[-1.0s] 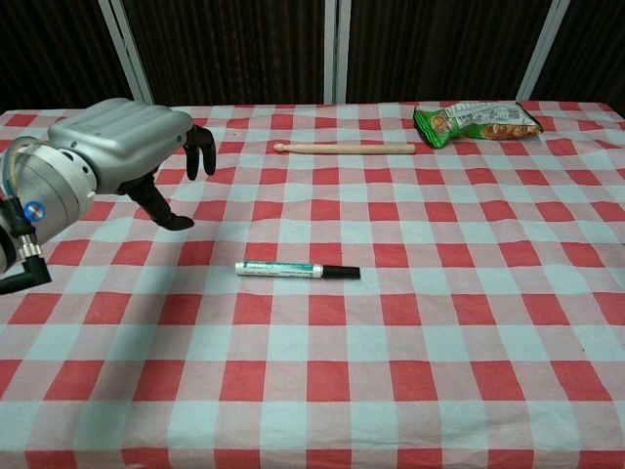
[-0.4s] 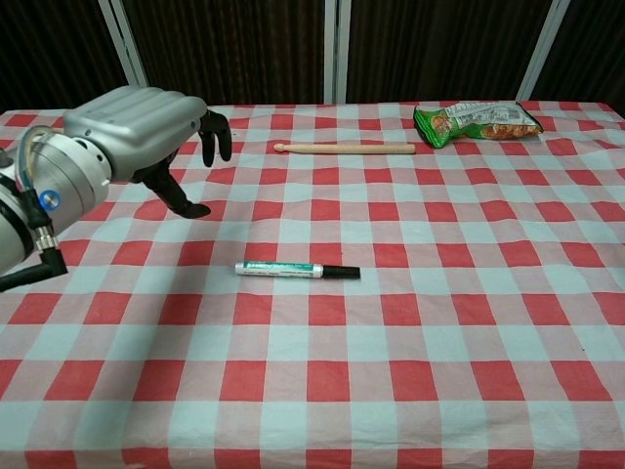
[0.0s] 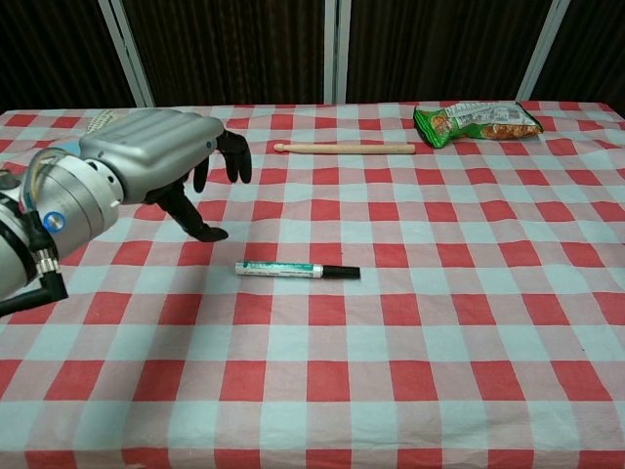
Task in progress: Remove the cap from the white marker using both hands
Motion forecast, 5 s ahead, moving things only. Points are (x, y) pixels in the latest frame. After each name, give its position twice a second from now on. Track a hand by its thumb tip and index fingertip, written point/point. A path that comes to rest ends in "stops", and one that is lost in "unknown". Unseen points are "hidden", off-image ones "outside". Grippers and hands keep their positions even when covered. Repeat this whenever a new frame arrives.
white marker with green label: (283, 270) (283, 270) (283, 270) (283, 268) (282, 269) (293, 256) (313, 226) (323, 193) stops
black marker cap: (342, 273) (342, 273) (342, 273) (342, 271) (340, 273) (352, 256) (374, 221) (387, 189) (386, 185) (386, 186) (388, 182)
left robot hand: (226, 234)/(246, 181) (261, 276)/(277, 233) (267, 283)/(279, 251) (268, 279)/(276, 258) (268, 279)/(274, 261) (277, 268)/(282, 249) (297, 238)/(300, 218) (308, 204)/(311, 184) stops
right robot hand: outside outside outside outside outside outside (579, 226)/(558, 130) (430, 198)/(405, 151) (402, 204)/(382, 168) (389, 198)/(376, 175) (386, 192)/(381, 179)

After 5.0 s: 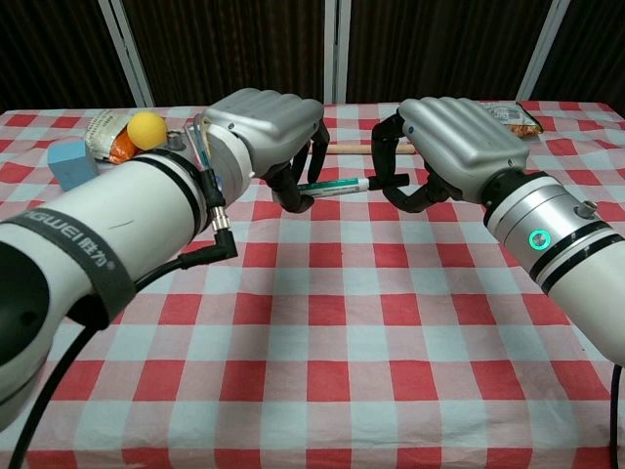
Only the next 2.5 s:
white marker with green label: (325, 189) (306, 181) (263, 214) (257, 240) stops
black marker cap: (389, 182) (414, 169) (438, 198) (444, 246) stops
left robot hand: (311, 200)/(311, 182) (287, 194)/(288, 176) (243, 226)/(245, 208) (237, 243)/(247, 208) (185, 158)/(186, 122) outside
right robot hand: (386, 191)/(382, 180) (411, 179)/(419, 170) (436, 206)/(444, 200) (438, 248)/(412, 190) (525, 226)/(499, 132) outside

